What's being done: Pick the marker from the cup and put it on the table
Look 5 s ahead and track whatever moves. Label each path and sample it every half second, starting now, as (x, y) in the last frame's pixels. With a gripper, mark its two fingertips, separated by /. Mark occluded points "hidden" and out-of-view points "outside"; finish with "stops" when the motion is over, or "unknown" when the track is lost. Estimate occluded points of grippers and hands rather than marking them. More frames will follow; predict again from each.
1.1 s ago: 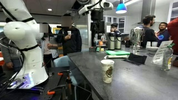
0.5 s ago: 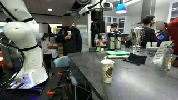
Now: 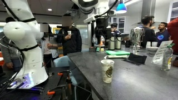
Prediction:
marker with blue cap: (108, 69) (108, 69) (108, 69) (108, 69) (108, 69) hidden hidden hidden hidden (108, 68) (109, 62)
gripper: (107, 45)/(100, 44) (107, 54)/(102, 52) (110, 58)/(107, 56) (110, 61)/(107, 59) (109, 63)/(106, 61) (109, 67)/(106, 64) (110, 68)/(107, 65) (110, 68)/(108, 66) (110, 68)/(108, 66) (111, 64)/(109, 63) (113, 58)/(111, 57)

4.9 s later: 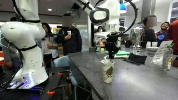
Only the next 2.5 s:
marker with blue cap: (109, 63) (110, 56) (108, 52) (103, 56) (102, 62) (105, 66)
gripper: (113, 59)/(111, 58) (113, 52)/(110, 51) (110, 46)/(108, 46) (105, 53)/(103, 52) (104, 60)/(102, 59) (111, 62)/(107, 60)

